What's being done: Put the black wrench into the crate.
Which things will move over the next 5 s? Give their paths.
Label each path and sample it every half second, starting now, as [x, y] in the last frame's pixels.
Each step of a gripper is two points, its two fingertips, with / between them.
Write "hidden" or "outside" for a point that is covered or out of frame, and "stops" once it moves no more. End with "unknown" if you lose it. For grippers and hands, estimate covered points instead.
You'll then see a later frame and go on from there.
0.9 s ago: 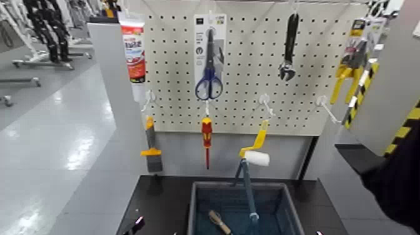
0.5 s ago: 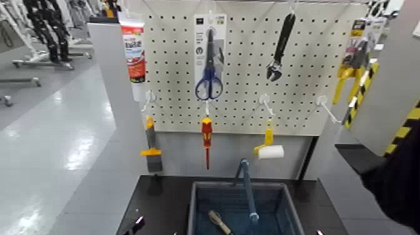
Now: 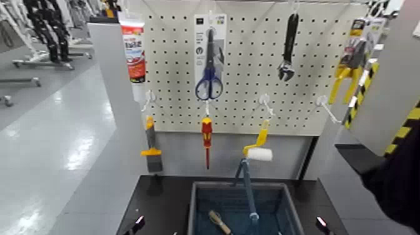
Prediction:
black adjustable wrench: [289, 48] [286, 49] [281, 49] [289, 48] [289, 48] [288, 48] [288, 48] [288, 48] [286, 48] [287, 46] [291, 35]
robot's left gripper: [144, 221]/outside [145, 221]/outside [146, 220]/outside [149, 219]/[181, 234] [151, 218]/[183, 234] [152, 217]/[184, 233] stops
robot's right gripper: outside/[319, 224] [287, 216]/[326, 201] [293, 182]/[330, 169] [290, 149]/[325, 135] [288, 120]/[321, 107] [285, 90]/[315, 75] [279, 71]/[307, 57] [270, 61]/[285, 53] [274, 54]/[275, 54] [275, 52]/[276, 52] [278, 44]/[278, 43]

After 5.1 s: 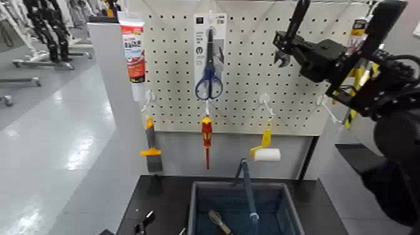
black adjustable wrench: [291, 33] [293, 22] [286, 69] [281, 119] [278, 159] [276, 193] hidden hidden hidden hidden hidden
robot's right gripper: [278, 39]/[279, 39] [281, 26]/[282, 26] [275, 67]/[276, 67] [270, 123]/[271, 123] [270, 160]/[271, 159] [270, 189]/[270, 189] [264, 199]/[279, 197] [264, 201]/[288, 196] [265, 192]/[293, 181] [279, 210]/[316, 201] outside/[323, 231]

